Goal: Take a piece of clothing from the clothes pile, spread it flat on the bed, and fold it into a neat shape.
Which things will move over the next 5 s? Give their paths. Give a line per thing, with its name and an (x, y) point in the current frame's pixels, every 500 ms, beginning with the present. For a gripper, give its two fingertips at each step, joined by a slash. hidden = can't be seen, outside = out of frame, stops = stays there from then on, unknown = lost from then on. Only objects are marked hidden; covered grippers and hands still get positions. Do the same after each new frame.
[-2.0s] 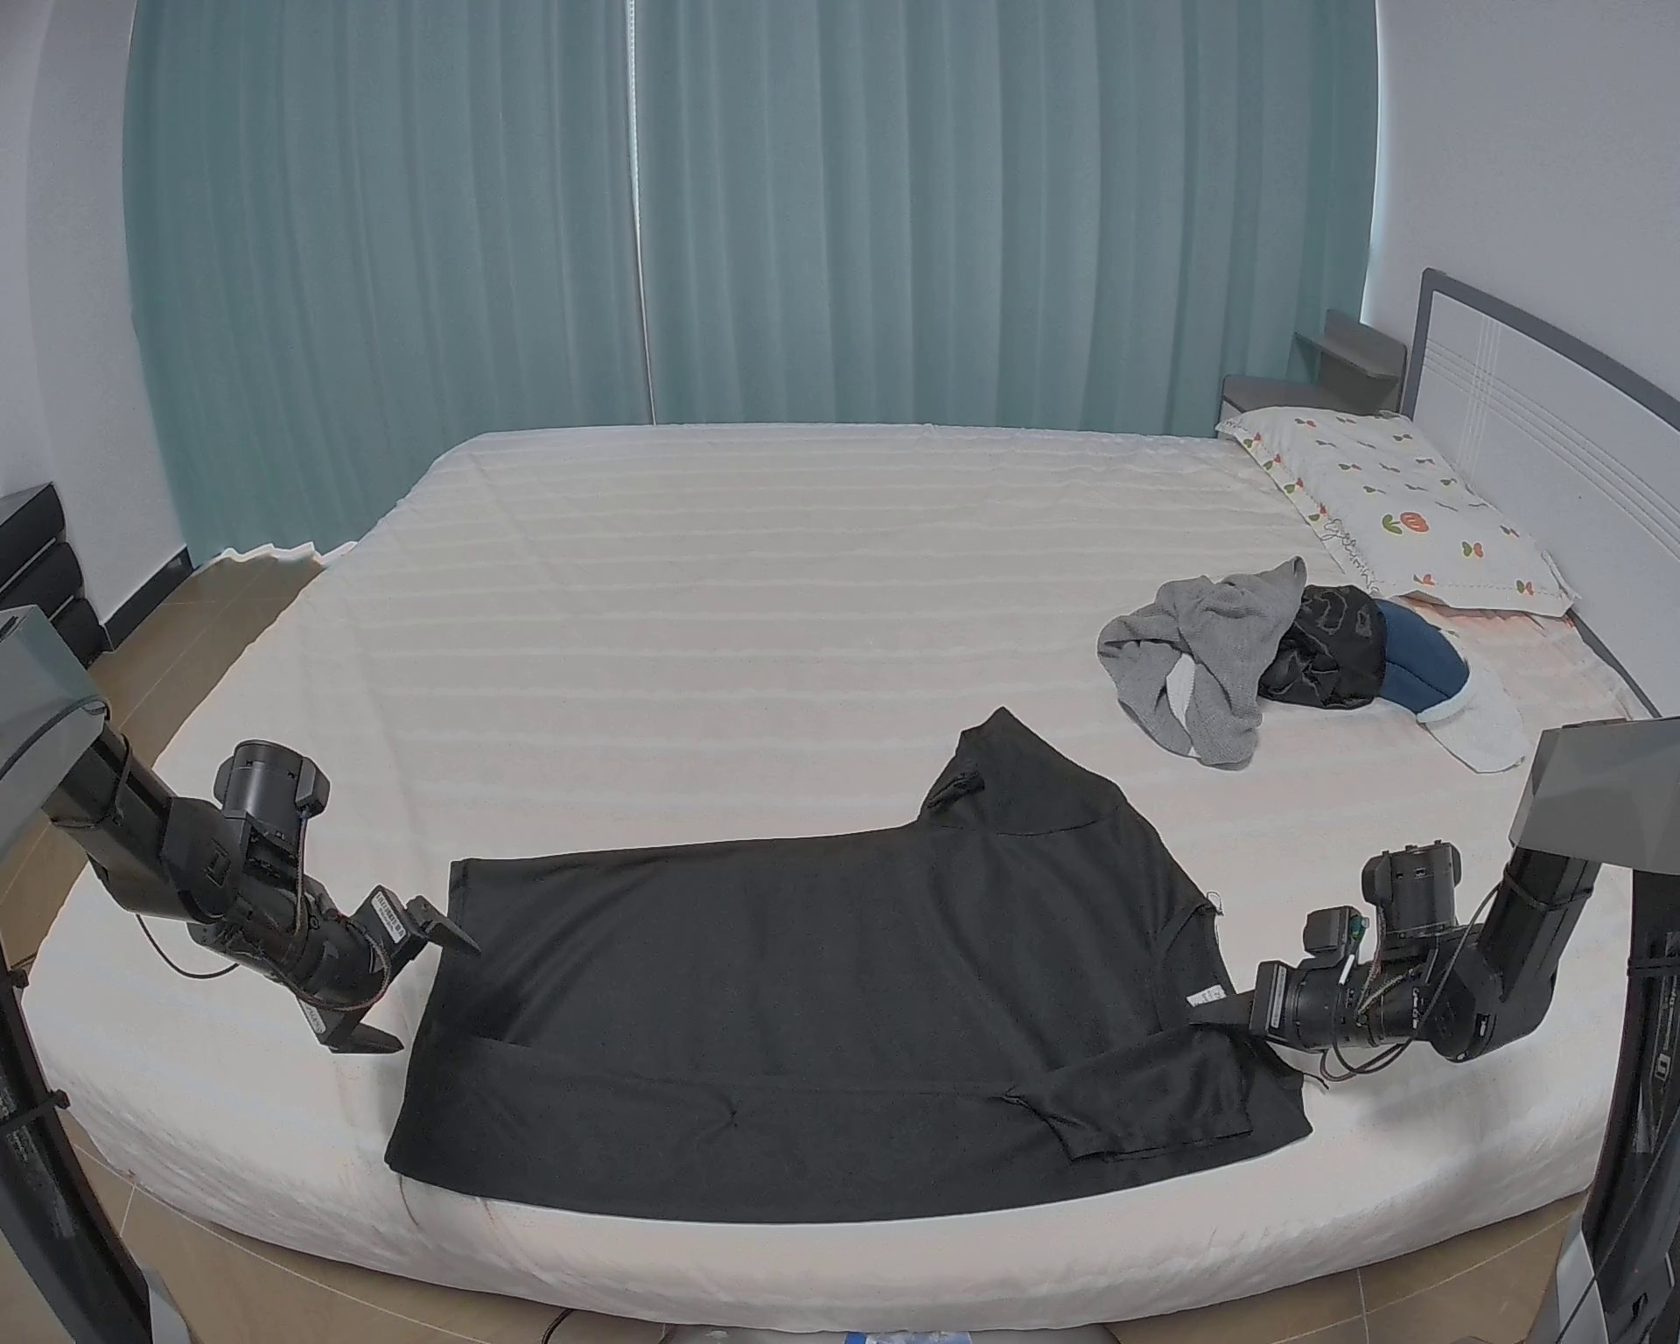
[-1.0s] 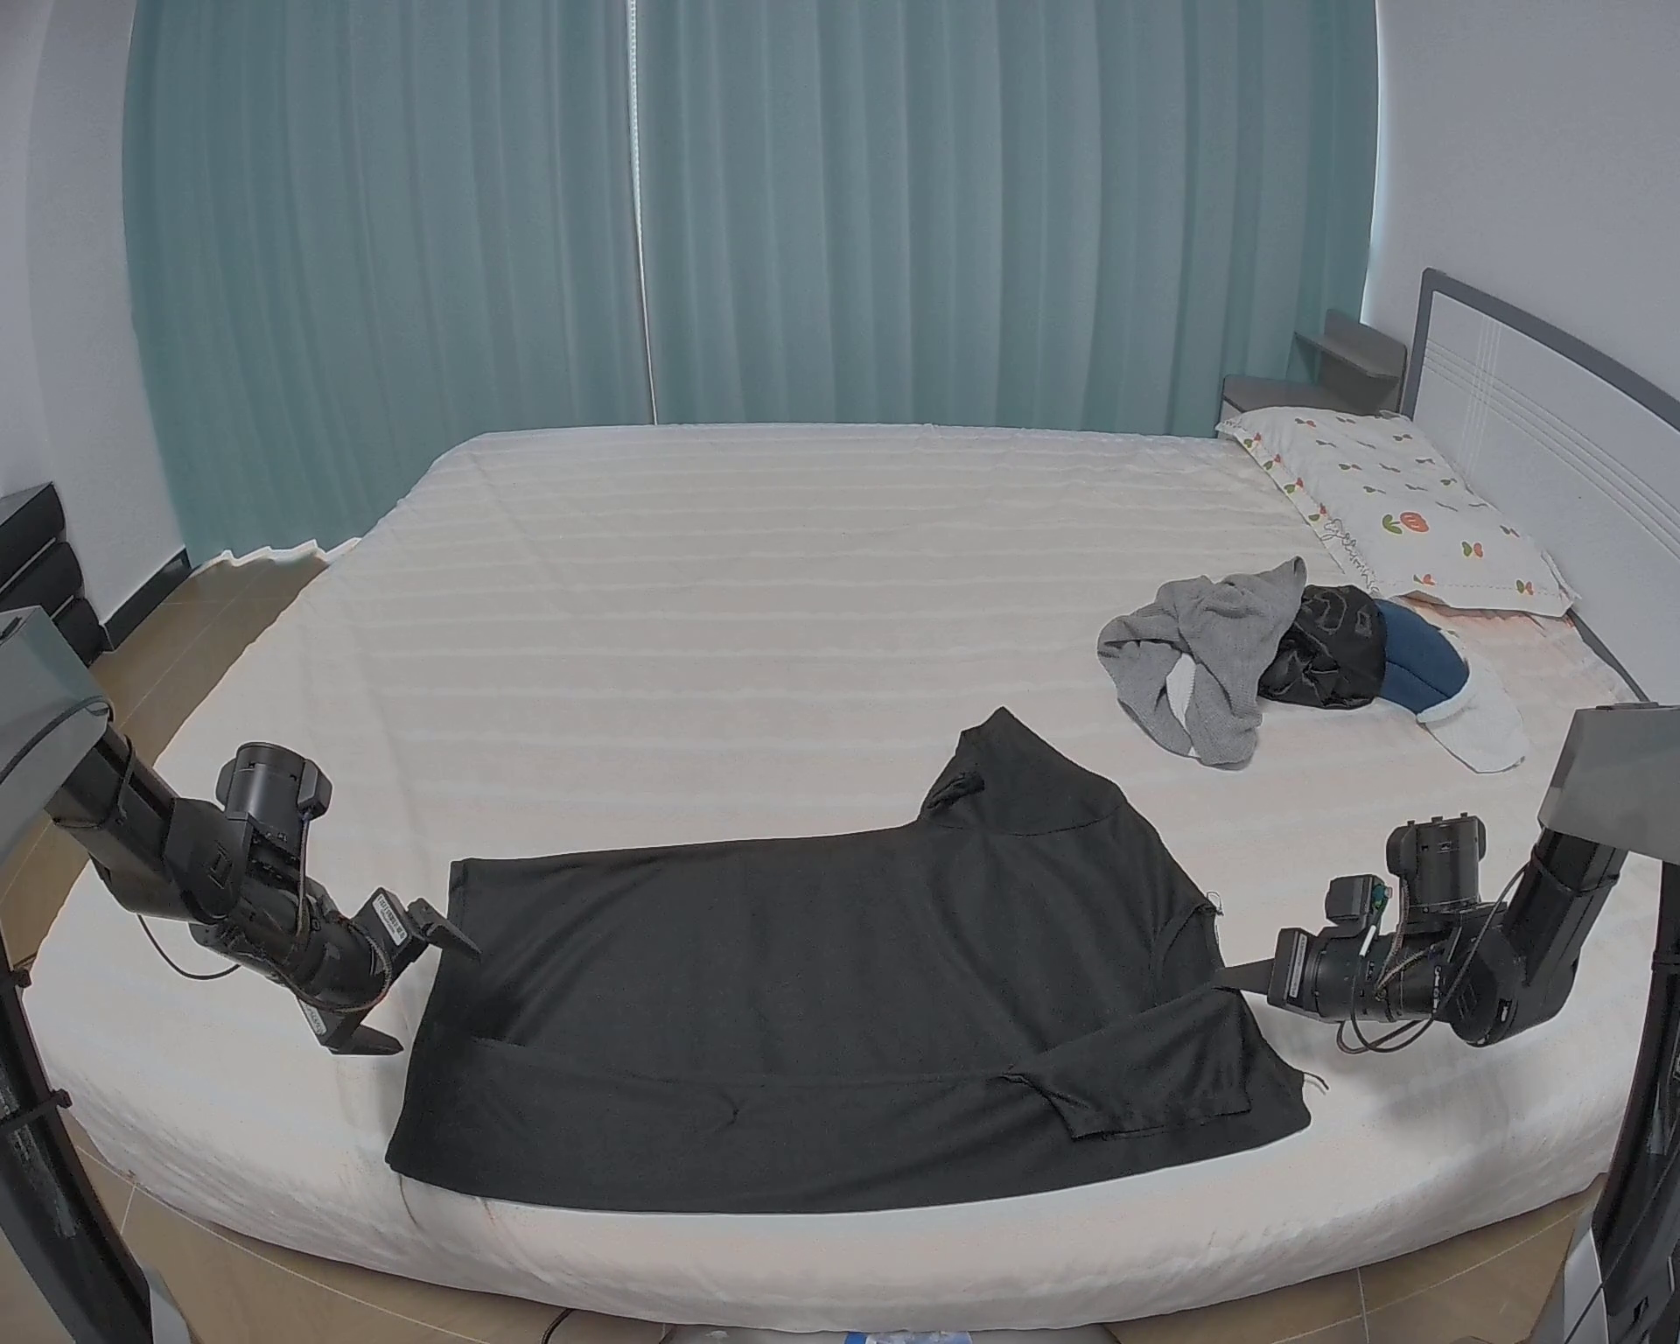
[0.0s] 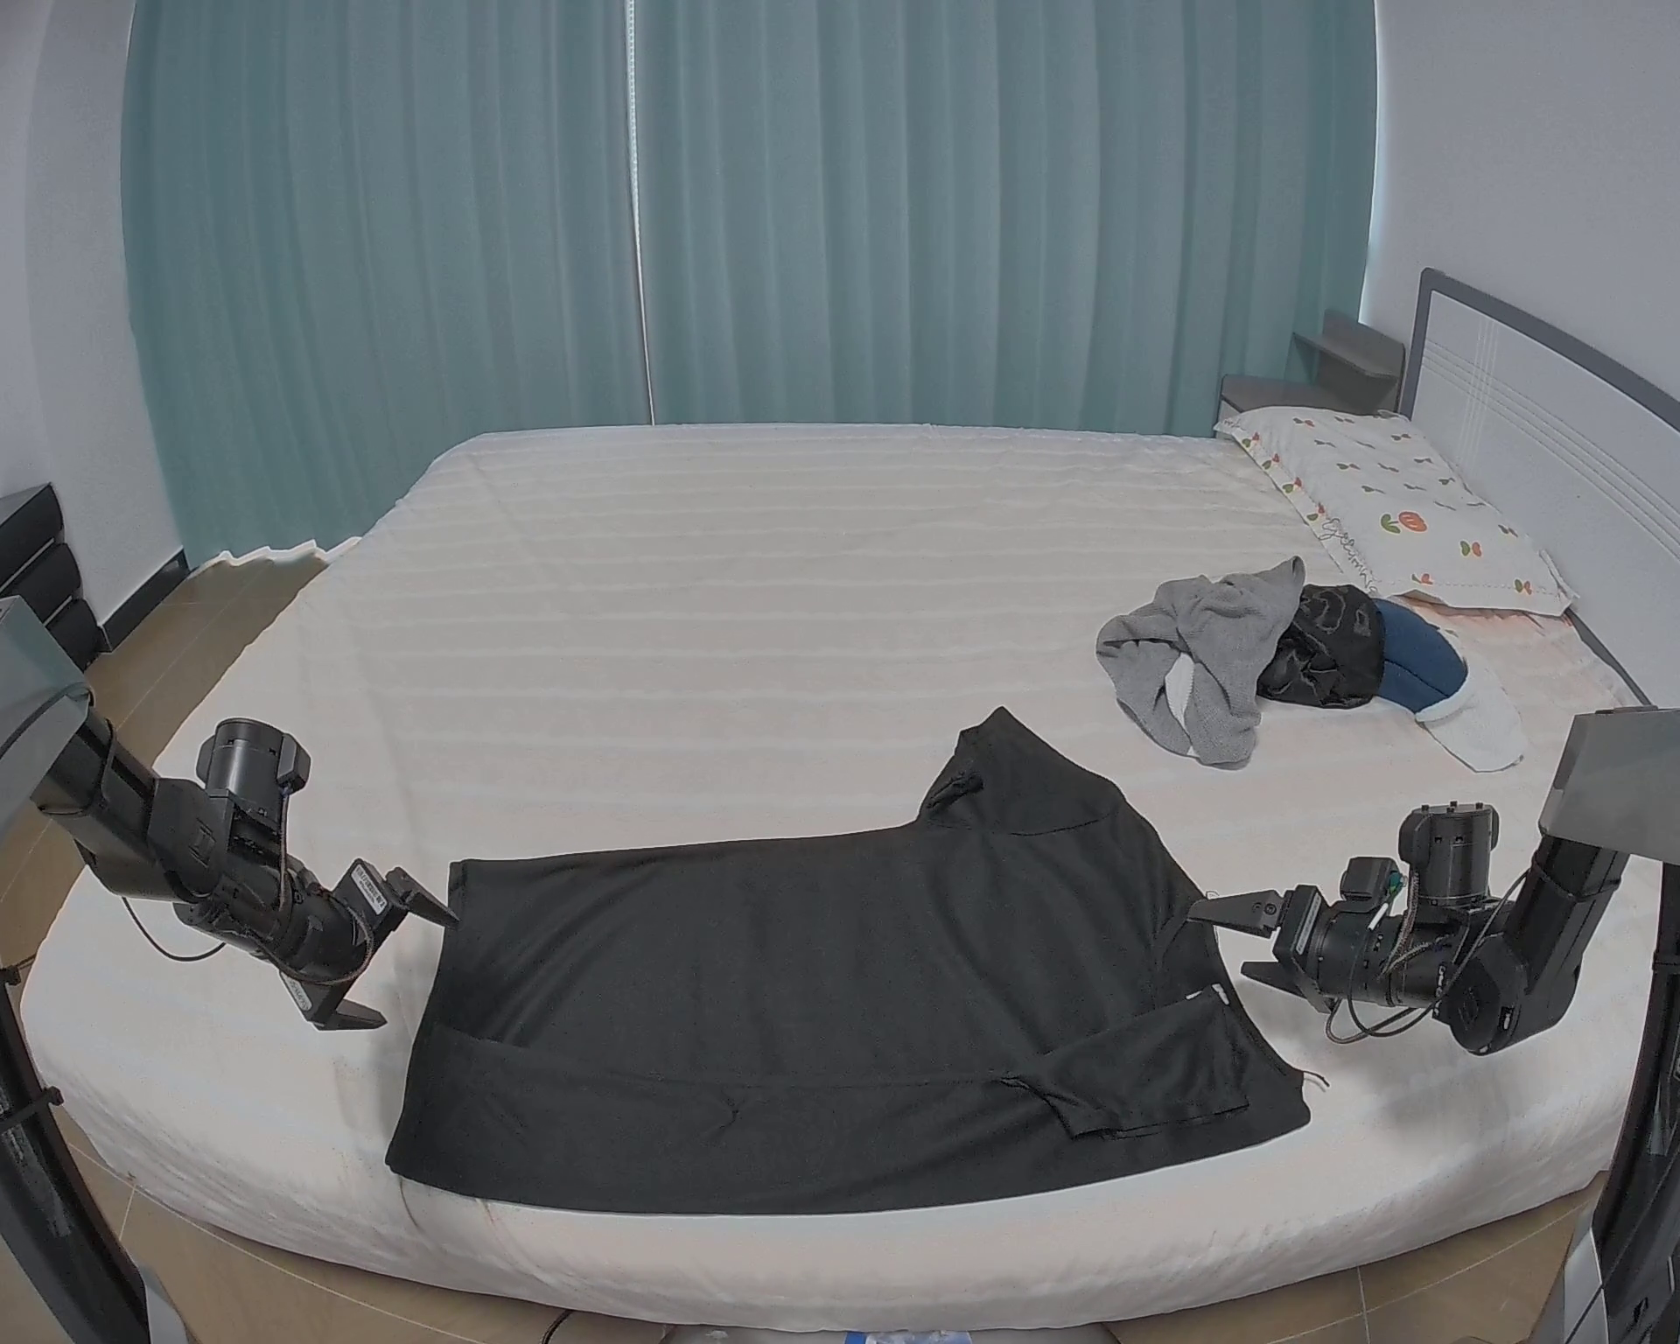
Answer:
robot's left gripper: (385, 1018)/(455, 926) (388, 1015)/(458, 923) (400, 937)/(467, 846) (432, 875)/(500, 810) (438, 885)/(503, 828) (444, 890)/(494, 847) (461, 881)/(465, 878) (449, 868)/(453, 865) (444, 860)/(448, 856) (444, 857)/(447, 854) (435, 849)/(439, 845)
robot's right gripper: (1199, 901)/(1248, 956) (1198, 904)/(1247, 960) (1189, 916)/(1240, 970) (1179, 932)/(1232, 985) (1172, 938)/(1225, 989) (1168, 934)/(1221, 984) (1142, 849)/(1202, 898) (1097, 756)/(1167, 799) (1073, 751)/(1145, 792) (1089, 784)/(1116, 799) (1123, 772)/(1126, 775)

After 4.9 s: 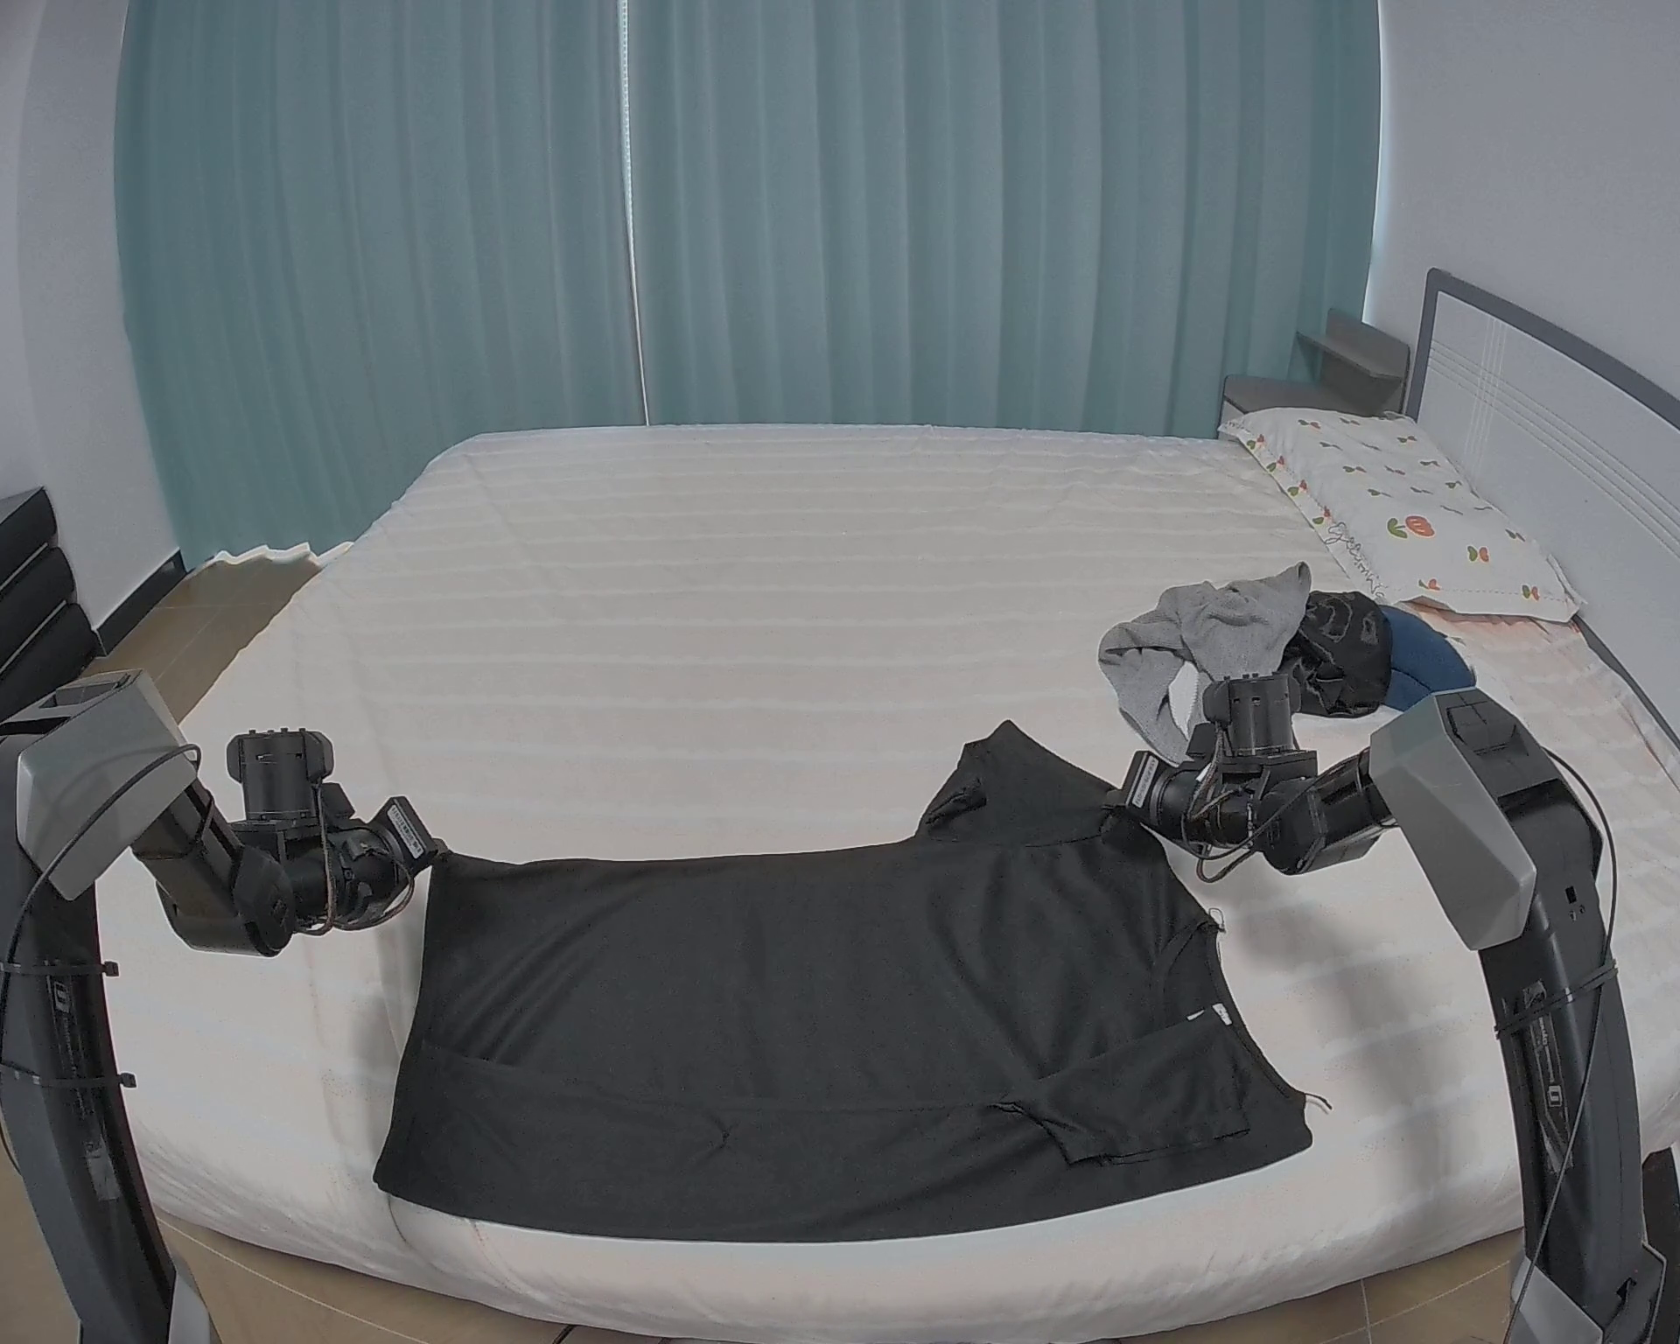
black T-shirt: (853, 1016) (847, 1004) (844, 1001) (840, 1007) (838, 1019) (840, 1045) (843, 1074) stops
robot's left gripper: (439, 852)/(442, 848) (423, 834)/(427, 830) (417, 826)/(421, 822) (412, 835)/(416, 832) (405, 832)/(408, 828) (401, 880)/(405, 877) (390, 949)/(395, 946) (388, 994)/(393, 993) (376, 1043)/(429, 1032) (363, 1004)/(439, 957) (416, 964)/(485, 904)
robot's right gripper: (1117, 783)/(1121, 786) (1140, 751)/(1143, 754) (1146, 753)/(1150, 756) (1159, 784)/(1163, 787) (1178, 803)/(1182, 806) (1191, 873)/(1194, 875) (1211, 963)/(1215, 965) (1225, 998)/(1229, 999) (1203, 1015)/(1234, 1020) (1193, 909)/(1258, 949) (1199, 891)/(1248, 956)

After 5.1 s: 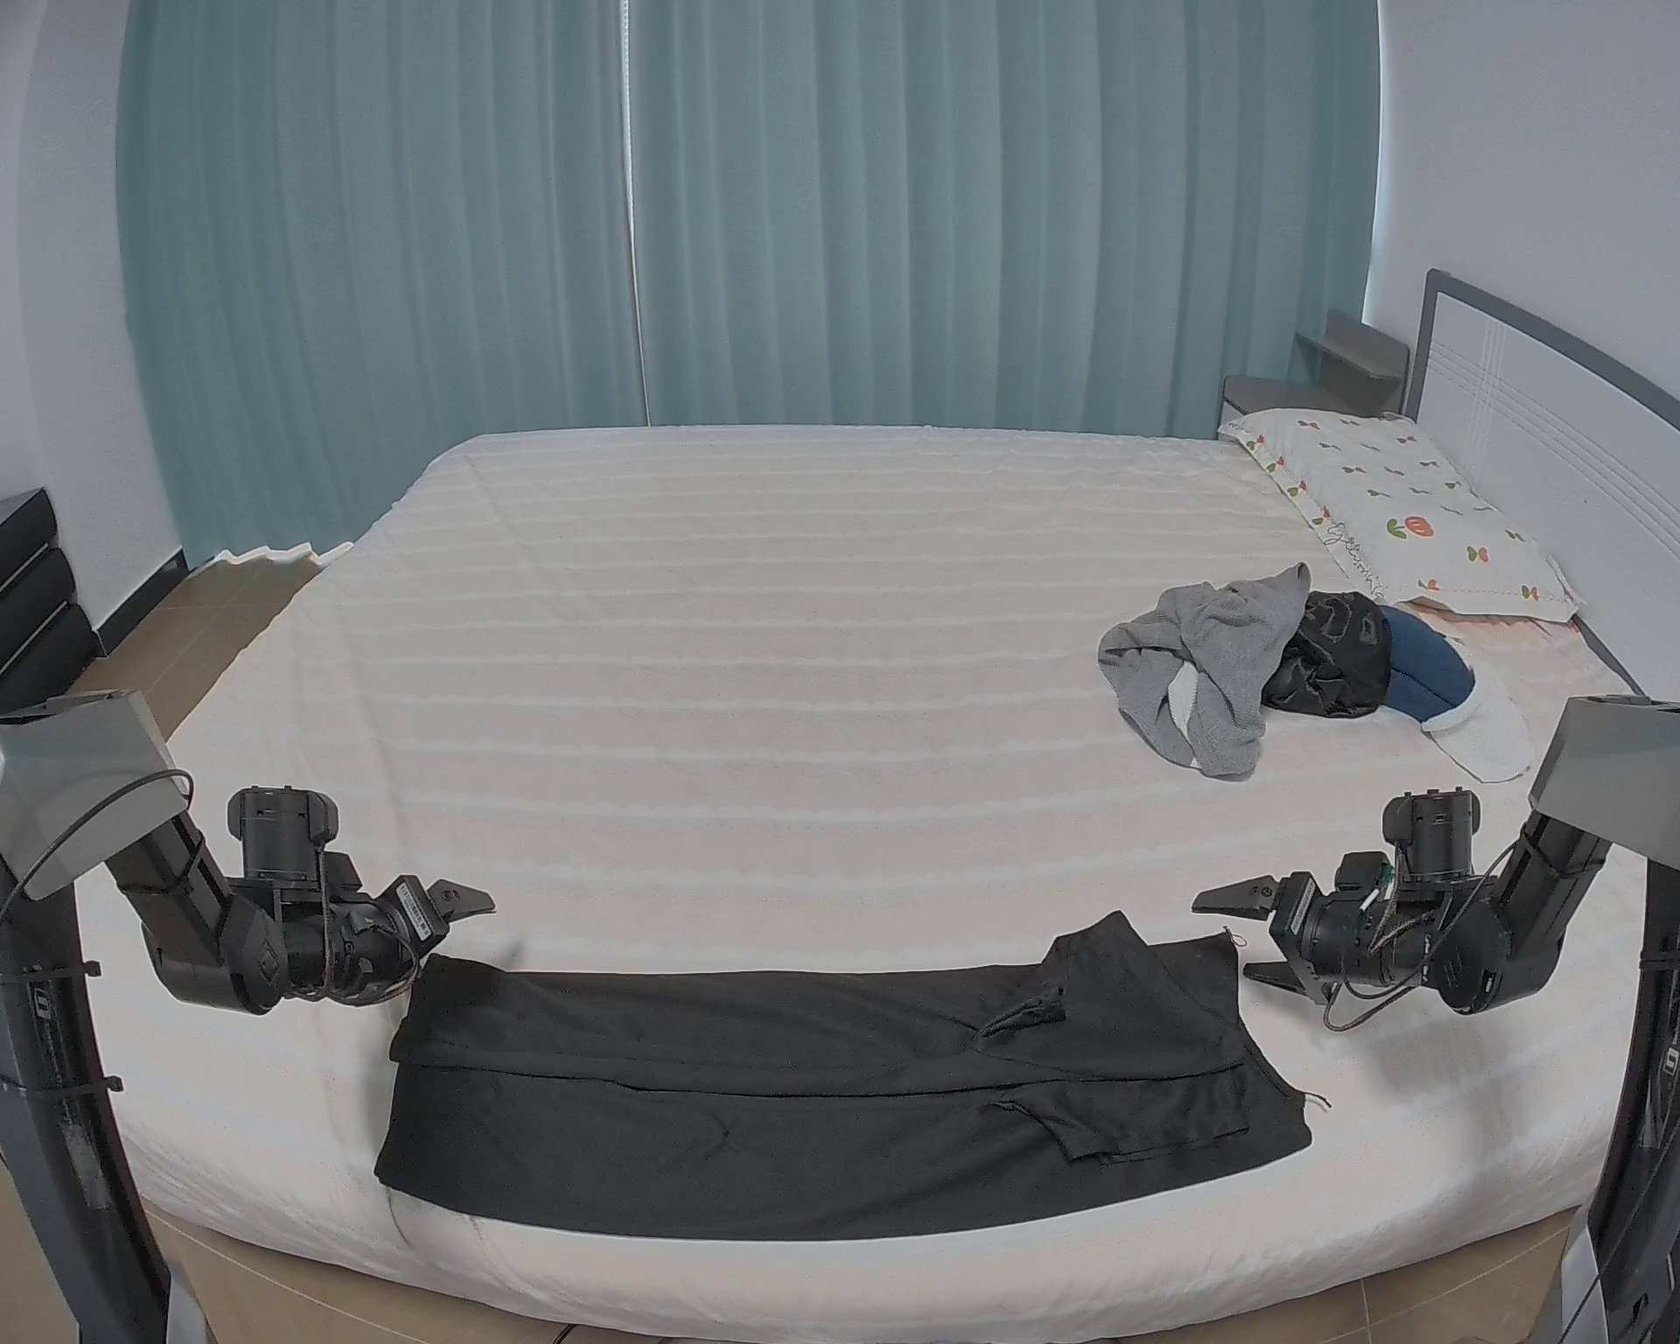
robot's left gripper: (419, 967)/(489, 908) (436, 940)/(440, 936) (421, 937)/(424, 934) (404, 926)/(407, 922) (395, 948)/(415, 922) (390, 958)/(434, 869) stops
robot's right gripper: (1198, 895)/(1248, 959) (1192, 888)/(1243, 950) (1205, 912)/(1208, 915) (1218, 890)/(1221, 893) (1214, 888)/(1234, 911) (1112, 850)/(1183, 912) (956, 956)/(1057, 1001) (961, 967)/(1065, 1008) (935, 937)/(1037, 984) (921, 866)/(1009, 935) (1037, 863)/(1119, 927)

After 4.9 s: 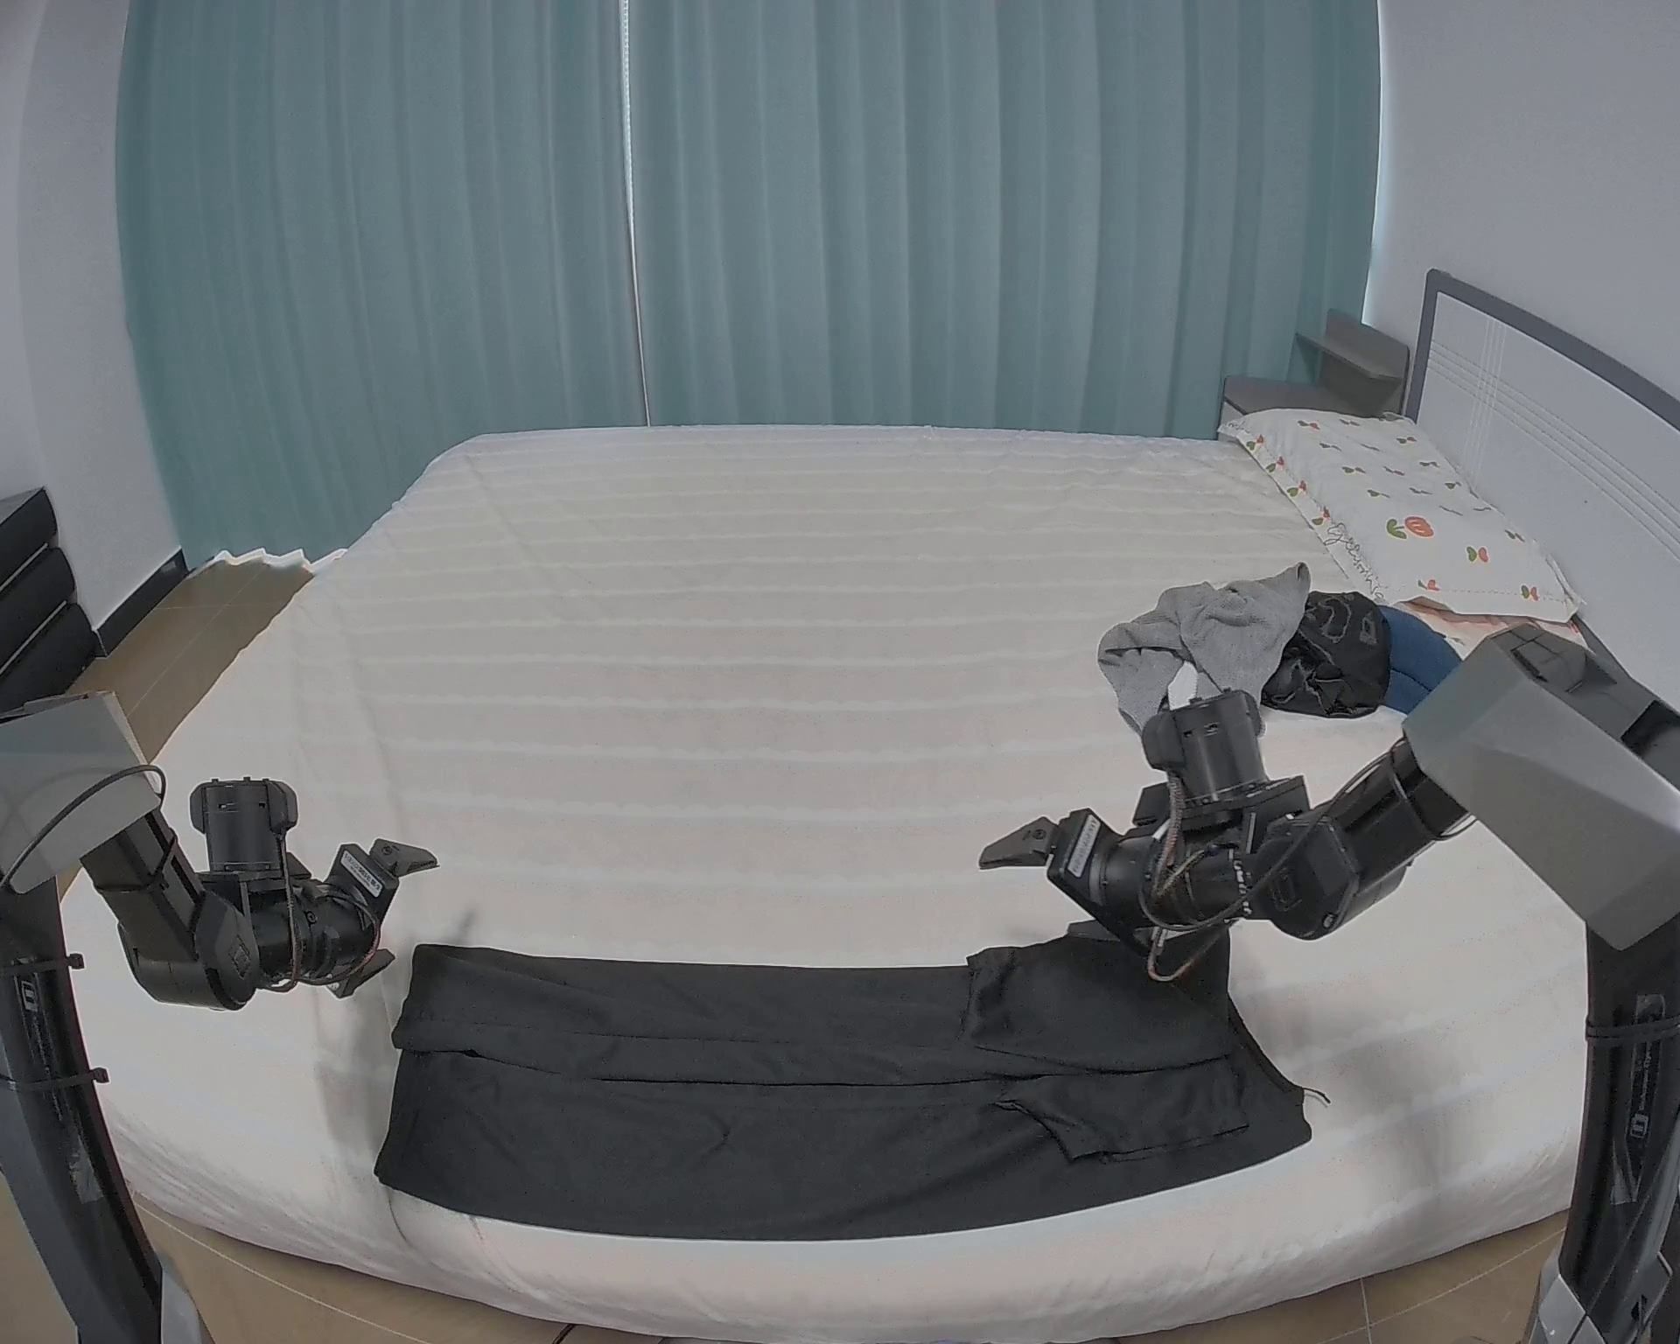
robot's left gripper: (391, 954)/(432, 863) (391, 954)/(432, 863) (391, 955)/(433, 864) (391, 956)/(433, 866) (390, 957)/(431, 866) (387, 989)/(435, 896) (387, 1058)/(455, 978) (423, 1023)/(427, 1019) (413, 998)/(417, 994) (413, 995)/(417, 990) (409, 912)/(412, 907)
robot's right gripper: (1005, 851)/(1088, 918) (1107, 885)/(1179, 940) (1113, 925)/(1179, 971) (1174, 965)/(1178, 967) (1193, 981)/(1197, 984) (1171, 926)/(1234, 982) (1169, 923)/(1233, 999) (1157, 971)/(1235, 1041) (1146, 991)/(1227, 1058) (1182, 1023)/(1189, 1030) (1195, 885)/(1199, 889)

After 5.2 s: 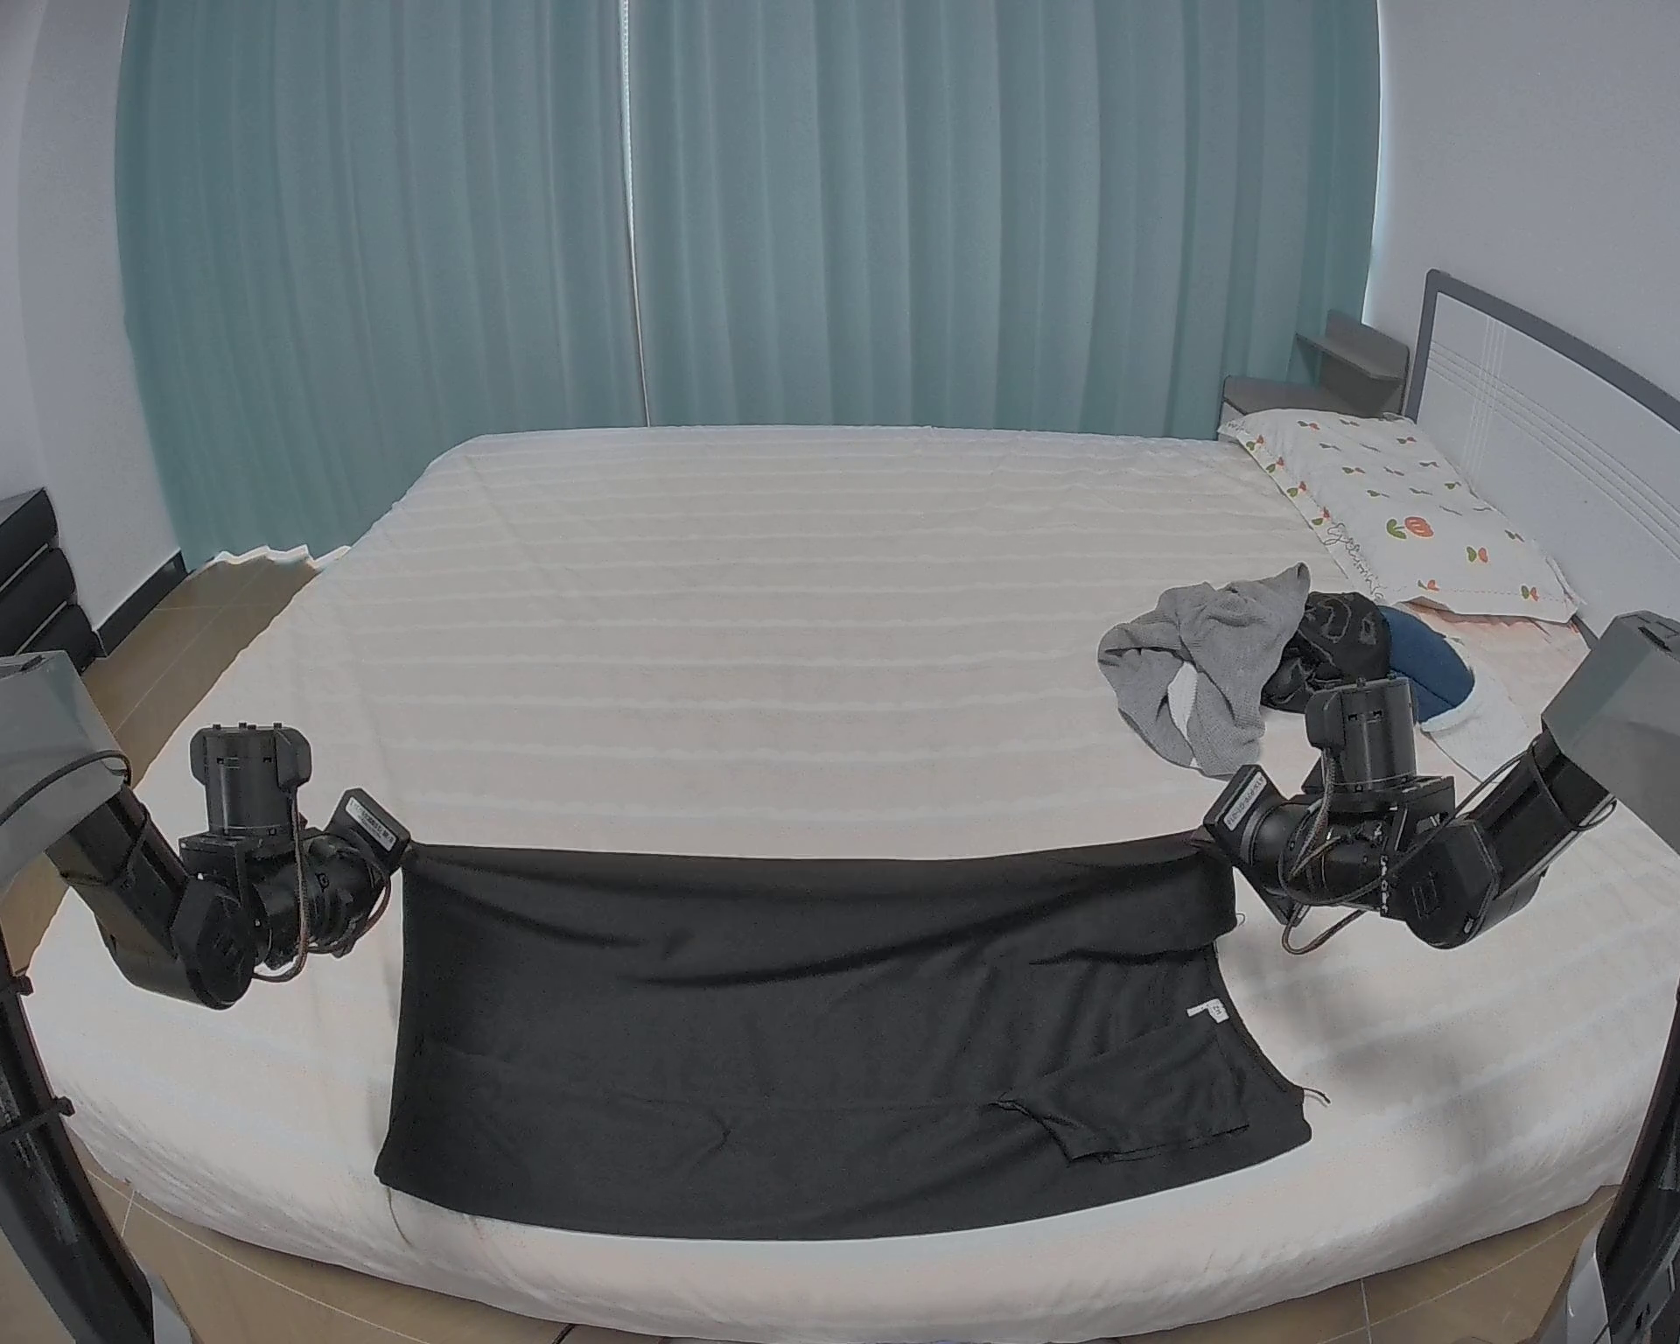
black T-shirt: (832, 1034) (837, 1079) stops
robot's left gripper: (400, 852)/(403, 846) (385, 959)/(389, 955) (394, 1031)/(398, 1027) (361, 1048)/(440, 985) (386, 976)/(457, 904) (427, 966)/(434, 958) (410, 953)/(413, 949) (409, 963)/(457, 884) (423, 987)/(482, 910) (446, 973)/(450, 969) (423, 962)/(425, 958)
robot's right gripper: (1204, 822)/(1208, 827) (1221, 975)/(1225, 978) (1222, 1026)/(1227, 1028) (1192, 935)/(1275, 989) (1197, 892)/(1264, 962) (1199, 891)/(1261, 961) (1185, 884)/(1246, 951) (1185, 887)/(1244, 958) (1180, 887)/(1239, 957) (1180, 890)/(1238, 959) (1177, 887)/(1229, 948)

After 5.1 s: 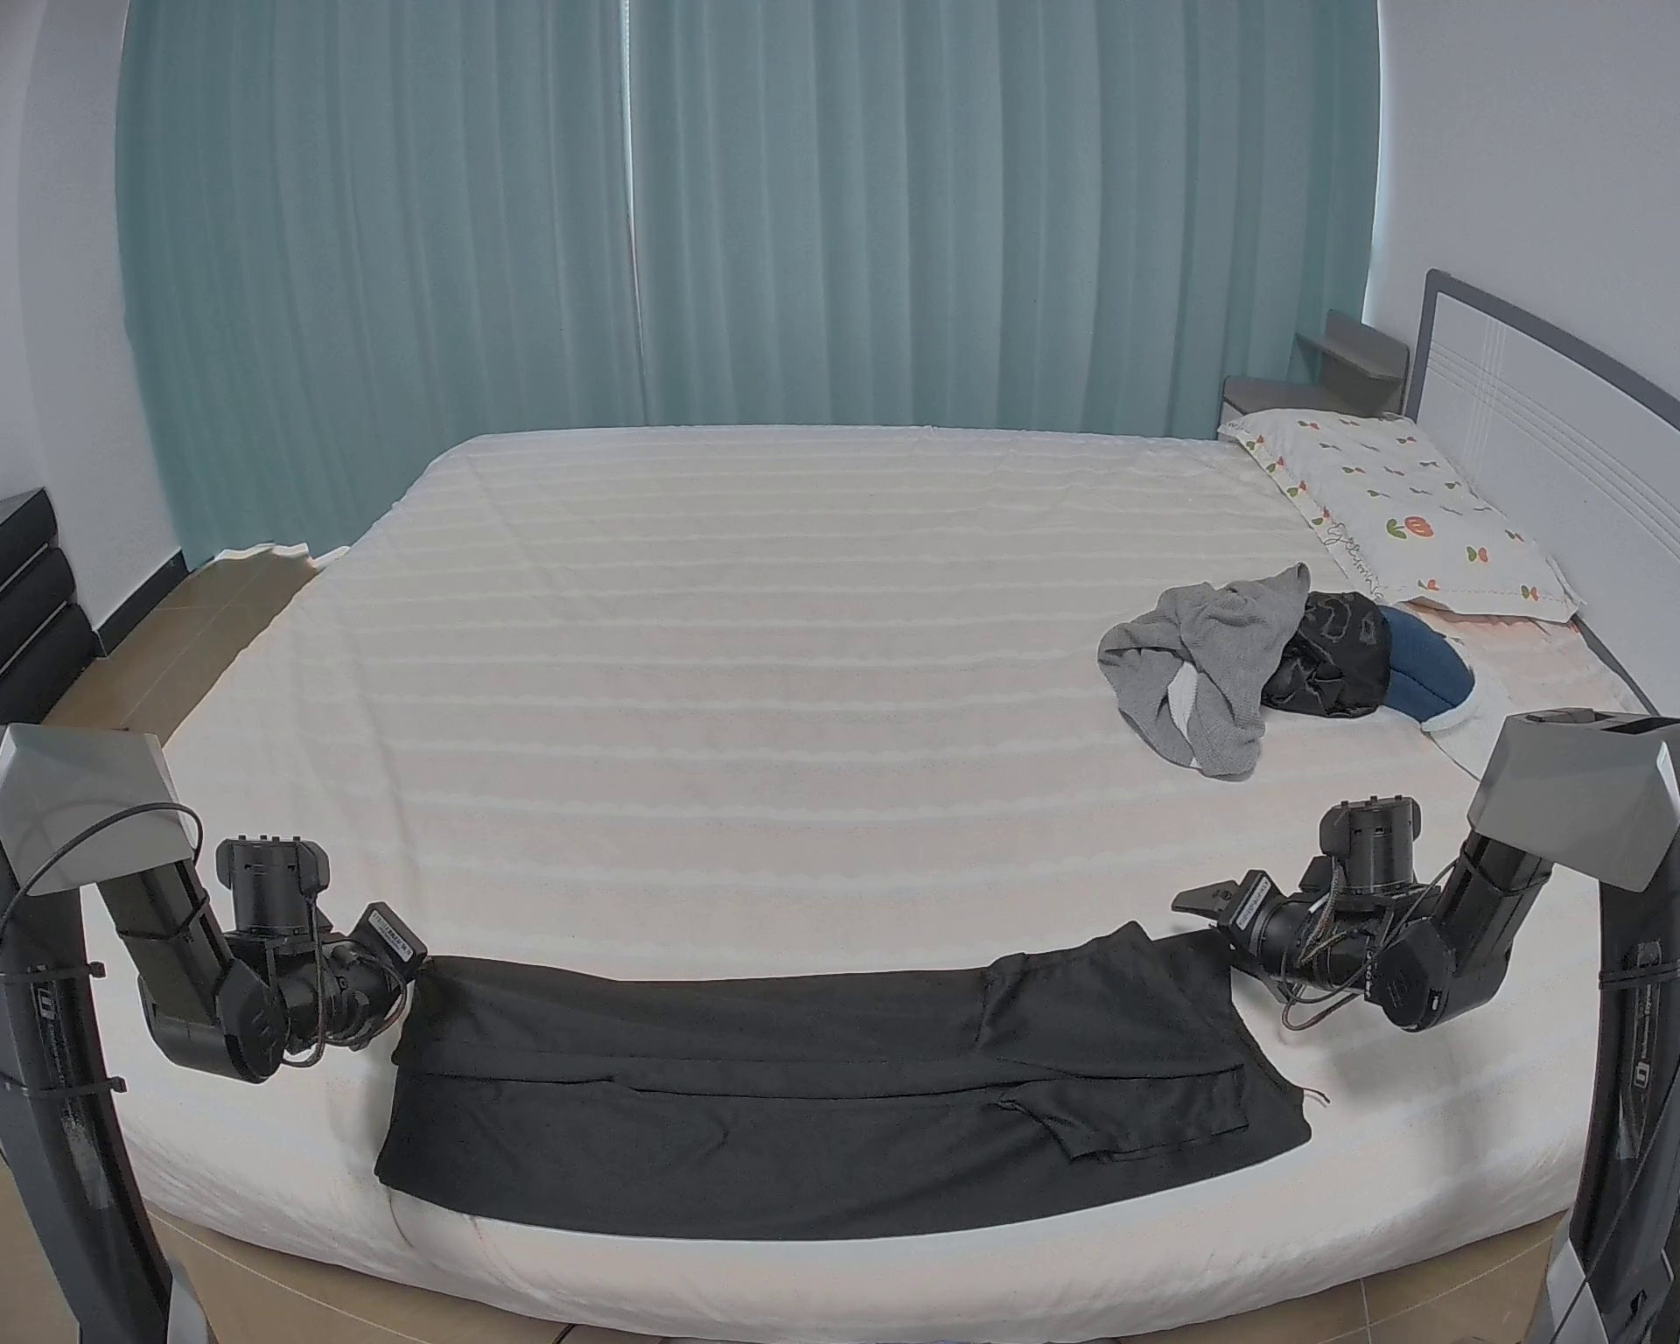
black T-shirt: (843, 1089) (843, 1088) (843, 1087) (842, 1078) (841, 1032) (840, 1005) (840, 1005) (840, 1005) (840, 1003) (839, 991) (837, 979)
robot's left gripper: (423, 964)/(425, 960) (423, 965)/(426, 961) (395, 1004)/(448, 923) (386, 1005)/(440, 921) (387, 1004)/(442, 920) (405, 987)/(481, 929) (425, 982)/(513, 941) (424, 990)/(514, 953) (465, 977)/(472, 975) (460, 967)/(467, 964) (460, 938)/(466, 935)
robot's right gripper: (1185, 898)/(1220, 939) (1210, 908)/(1214, 912) (1194, 865)/(1242, 945) (1229, 839)/(1262, 929) (1227, 849)/(1261, 938) stops

